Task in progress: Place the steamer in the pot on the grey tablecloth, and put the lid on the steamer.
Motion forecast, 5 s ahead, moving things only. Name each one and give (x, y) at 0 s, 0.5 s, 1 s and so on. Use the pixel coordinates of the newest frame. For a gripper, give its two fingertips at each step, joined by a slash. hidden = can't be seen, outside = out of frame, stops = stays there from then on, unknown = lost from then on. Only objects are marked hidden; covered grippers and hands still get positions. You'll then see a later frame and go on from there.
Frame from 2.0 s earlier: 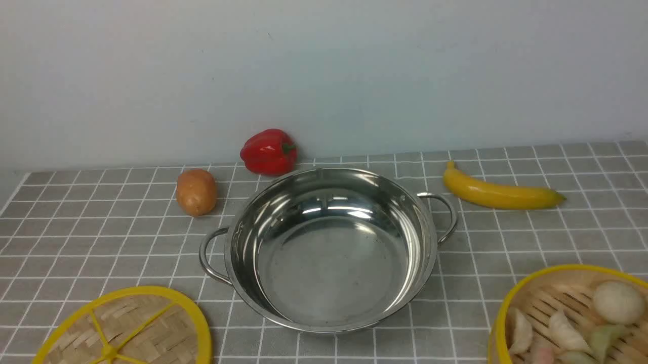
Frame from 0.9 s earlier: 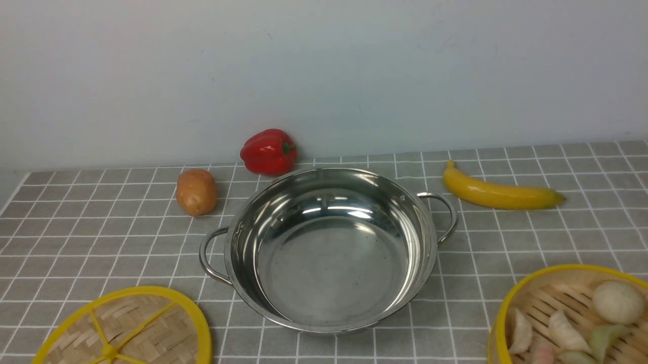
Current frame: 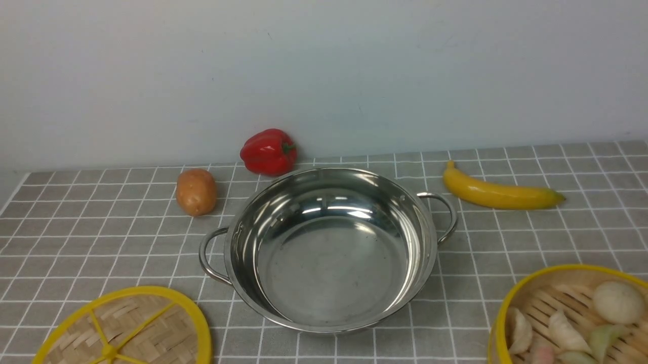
bamboo steamer with dumplings: (585, 336) (585, 336) (585, 336) (585, 336) (585, 336) (585, 331) (588, 298) (511, 221) (367, 191) (332, 224) (332, 235)
two-handled steel pot: (331, 251) (331, 251) (331, 251) (331, 251) (331, 251) (331, 251) (331, 251) (331, 251) (333, 246) (336, 239) (337, 238)
robot's right gripper: outside outside (576, 350)/(593, 341) outside outside outside outside (487, 252)/(492, 246) (321, 256)/(322, 249) (320, 285)/(321, 279) (321, 284)/(323, 278)

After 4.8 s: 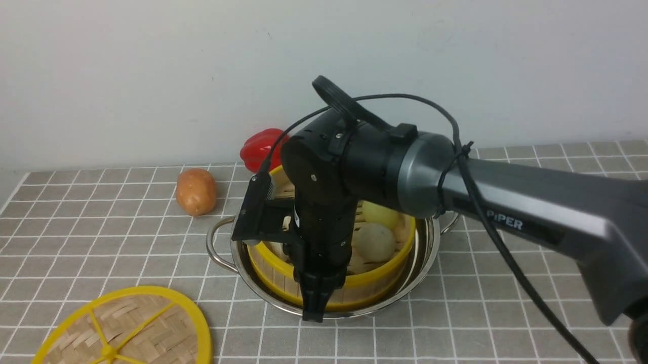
robot's right gripper: (318, 288)/(319, 282) (322, 289)/(323, 283) (325, 291)/(326, 285) (327, 293)/(329, 282) (322, 280)/(332, 245) (345, 154)/(348, 149) (352, 96)/(352, 95) (547, 49)/(548, 49) outside outside outside

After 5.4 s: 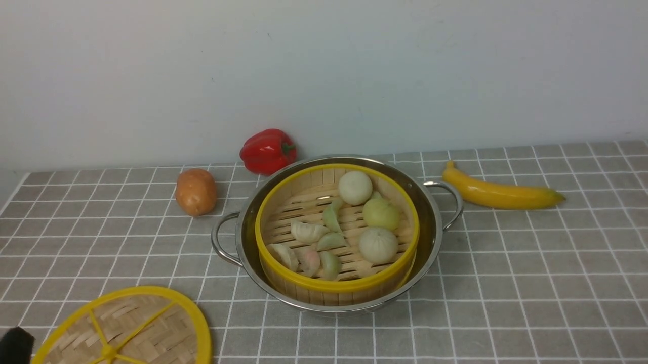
yellow-rimmed woven lid: (117, 356) (117, 356) (117, 356) (117, 356) (115, 354) (116, 291) (158, 201) (253, 198) (331, 191) (338, 193) (338, 198)
robot's left gripper: (2, 345)/(28, 340) outside/(14, 331) (23, 344)/(46, 353) (103, 340)/(120, 346) (107, 345)/(119, 347) (100, 271)/(110, 274) (204, 153)/(209, 162) (327, 172)/(328, 181) (330, 156)/(331, 165) (332, 178)/(335, 187) (338, 172)/(341, 180)

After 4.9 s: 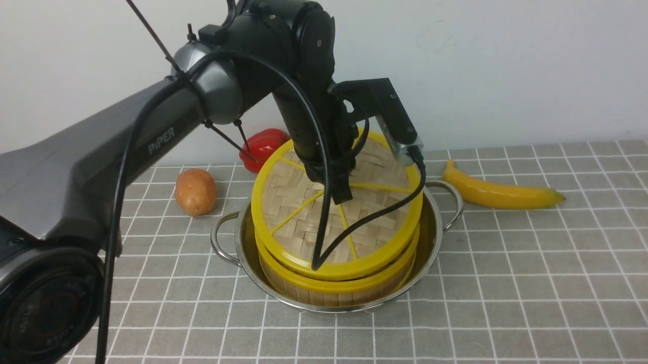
yellow-rimmed woven lid: (337, 203) (338, 196) (330, 213) (325, 227) (331, 219) (334, 217) (337, 220) (343, 215) stops
robot's left gripper: (336, 178)/(339, 186) (338, 156)/(342, 164) (316, 165)/(321, 173) (323, 198)/(326, 206) (332, 196)/(335, 204) (336, 185)/(338, 194) (341, 191)/(342, 200) (350, 184)/(351, 192) (333, 148)/(345, 182) outside outside/(290, 19)

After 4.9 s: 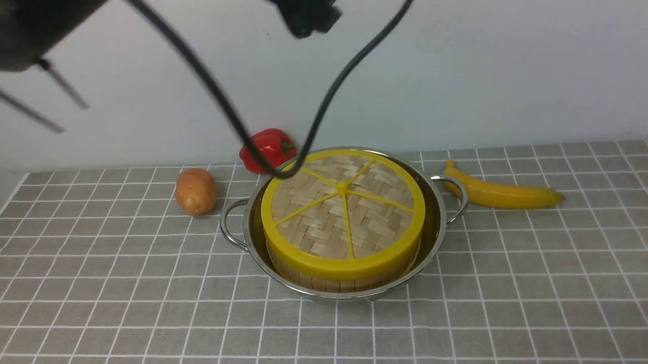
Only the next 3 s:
robot's left gripper: outside outside/(61, 202) outside outside stops

